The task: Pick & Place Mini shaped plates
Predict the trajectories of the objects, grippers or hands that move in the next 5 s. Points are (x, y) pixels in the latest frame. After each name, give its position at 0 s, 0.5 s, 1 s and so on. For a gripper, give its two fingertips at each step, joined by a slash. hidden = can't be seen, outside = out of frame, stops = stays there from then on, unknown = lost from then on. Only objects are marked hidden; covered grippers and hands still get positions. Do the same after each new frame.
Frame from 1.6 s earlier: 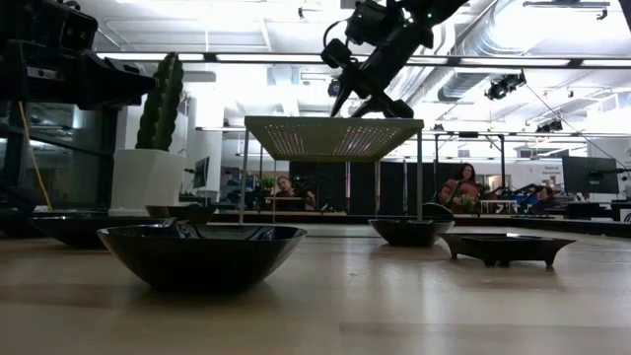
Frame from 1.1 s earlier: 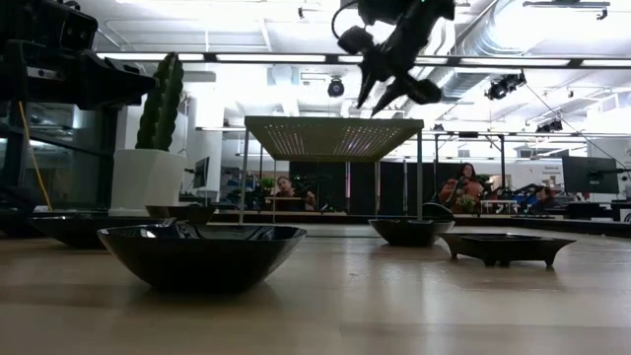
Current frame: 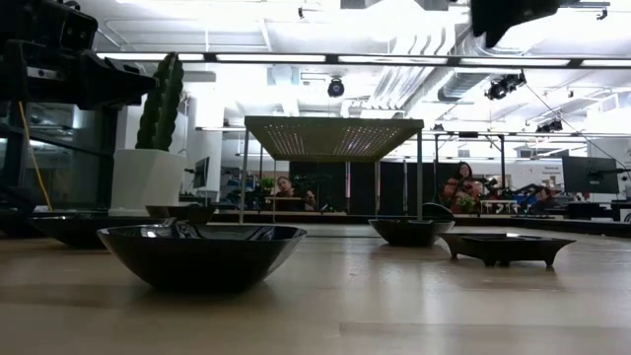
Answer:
black square bowl: (411, 233) (411, 233) (411, 233) (411, 233) (411, 233) (411, 233) (411, 233) (410, 233) (404, 230) (380, 201) (338, 115)
robot's right gripper: (478, 37)/(488, 47) (529, 18)/(541, 29) (536, 91)/(555, 99) (466, 183)/(487, 194) (450, 203)/(469, 214) (434, 220)/(454, 231) (434, 221)/(454, 233) (437, 226)/(449, 233) (433, 236)/(440, 240) (421, 220)/(421, 221) (360, 119)/(360, 119)

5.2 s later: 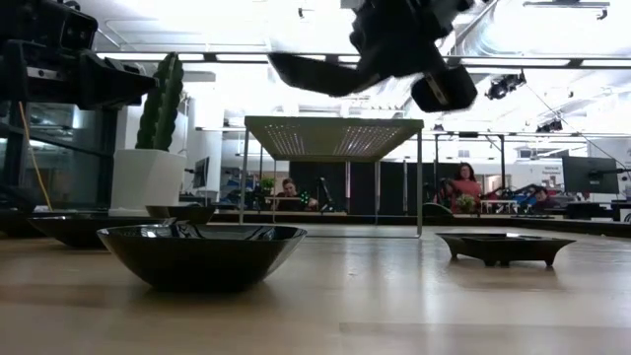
black square bowl: (322, 74) (338, 74) (347, 85) (344, 104) (341, 109) (338, 112) (335, 114) (330, 116) (327, 113) stops
robot's right gripper: (350, 89)/(351, 89) (368, 63)/(368, 63) (365, 95)/(365, 95) (364, 106)/(364, 106) (361, 110)/(362, 110) (359, 106)/(359, 106) (358, 109)/(358, 109) (350, 114)/(351, 114) (346, 115)/(348, 116) (343, 113)/(351, 119) (366, 94)/(376, 102)

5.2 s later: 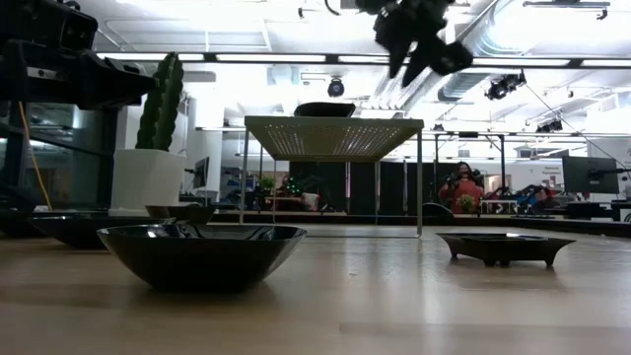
black footed hexagonal dish: (505, 248) (505, 248) (505, 248) (505, 248) (505, 248) (505, 248) (505, 248) (510, 249) (504, 243) (427, 153) (361, 79)
robot's right gripper: (391, 79)/(401, 86) (477, 68)/(487, 72) (526, 118)/(541, 125) (545, 180)/(565, 188) (527, 225)/(550, 234) (512, 230)/(532, 238) (511, 246)/(530, 253) (513, 246)/(522, 250) (516, 243)/(516, 243) (450, 157)/(451, 158) (338, 35)/(338, 36)

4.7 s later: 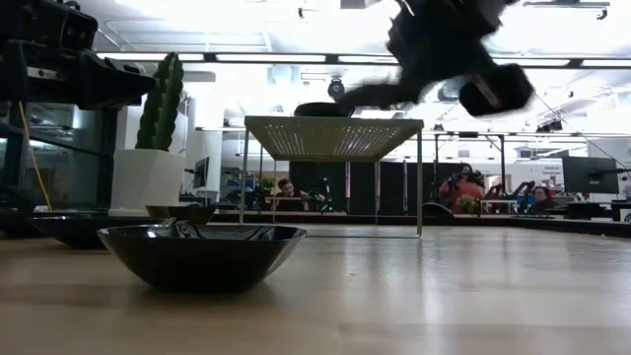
black footed hexagonal dish: (378, 97) (349, 66) (328, 51) (335, 86) hidden hidden hidden hidden hidden hidden hidden
robot's right gripper: (393, 100)/(393, 100) (331, 27)/(331, 27) (340, 51)/(340, 52) (341, 87)/(341, 88) (333, 107)/(333, 107) (334, 114)/(335, 115) (335, 118)/(336, 119) (334, 117)/(337, 120) (337, 106)/(344, 112) (398, 78)/(406, 83) (483, 52)/(491, 56)

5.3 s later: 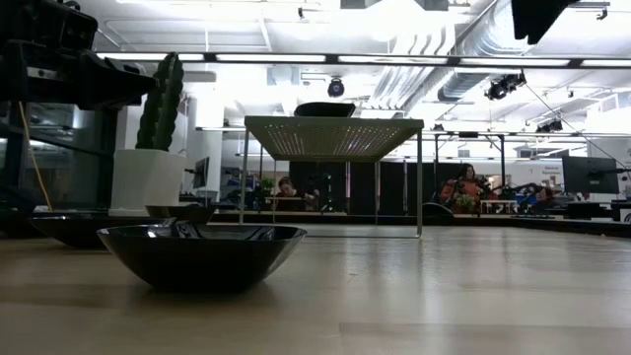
robot's right gripper: (522, 41)/(532, 45) outside outside outside outside outside outside outside outside outside outside

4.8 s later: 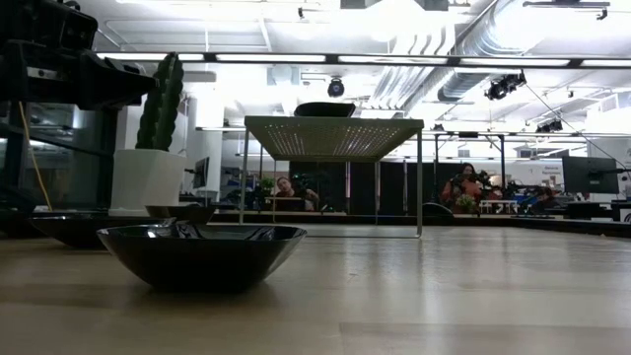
black square bowl: hidden hidden hidden hidden (419, 55) (378, 52) (324, 41) (310, 61) (313, 73) (319, 82) (325, 88)
robot's right gripper: outside outside outside outside (479, 71)/(479, 71) (387, 50)/(387, 50) (323, 37)/(323, 37) (296, 50)/(296, 51) (303, 71)/(303, 71) (308, 75)/(308, 75) (312, 77)/(312, 77)

